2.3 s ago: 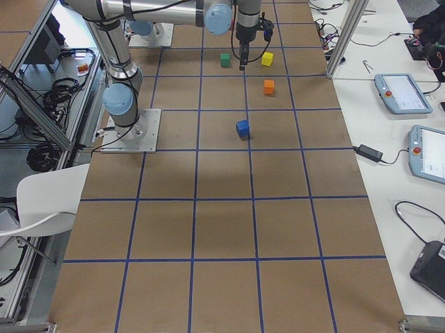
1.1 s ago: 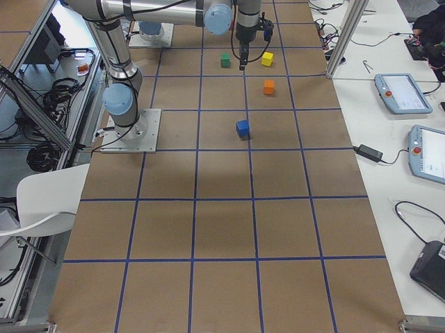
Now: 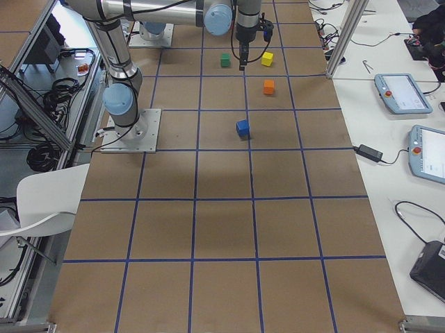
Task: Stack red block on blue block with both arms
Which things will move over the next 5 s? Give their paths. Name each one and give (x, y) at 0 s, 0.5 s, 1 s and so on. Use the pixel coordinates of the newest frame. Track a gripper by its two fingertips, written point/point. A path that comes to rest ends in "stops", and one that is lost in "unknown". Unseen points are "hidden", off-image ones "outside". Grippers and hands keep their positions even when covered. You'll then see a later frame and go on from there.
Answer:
red block: hidden hidden hidden hidden (247, 57) (248, 66) (250, 74) stops
right gripper: (244, 40)/(244, 35) (244, 36)/(244, 30) (244, 33)/(244, 27) (245, 47)/(246, 41) (246, 59)/(248, 54) (247, 66)/(249, 61) (248, 68)/(250, 64) (247, 53)/(249, 47) (247, 38)/(249, 31) (248, 22)/(249, 16) outside

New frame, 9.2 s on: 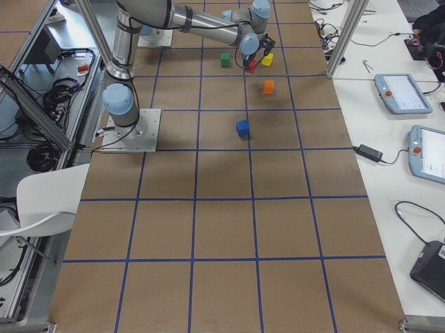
red block: (250, 67) (249, 76) (248, 85) (248, 97) (248, 109) (247, 117) (247, 119) stops
left gripper: (248, 69)/(251, 63) (248, 78)/(250, 72) (248, 88)/(248, 82) (248, 100)/(247, 94) (249, 112)/(247, 106) (250, 121)/(246, 114) (249, 123)/(245, 116) stops

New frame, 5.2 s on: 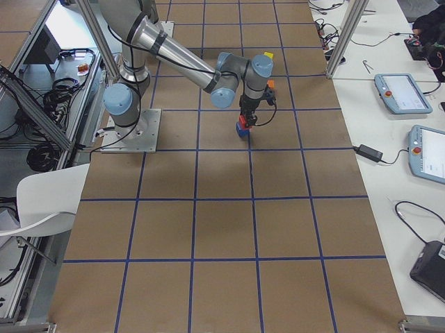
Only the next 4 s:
left gripper: (248, 126)/(243, 118) (247, 119)/(243, 111) (246, 110)/(242, 103) (239, 91)/(239, 84) (235, 75)/(236, 68) (233, 65)/(234, 59) stops

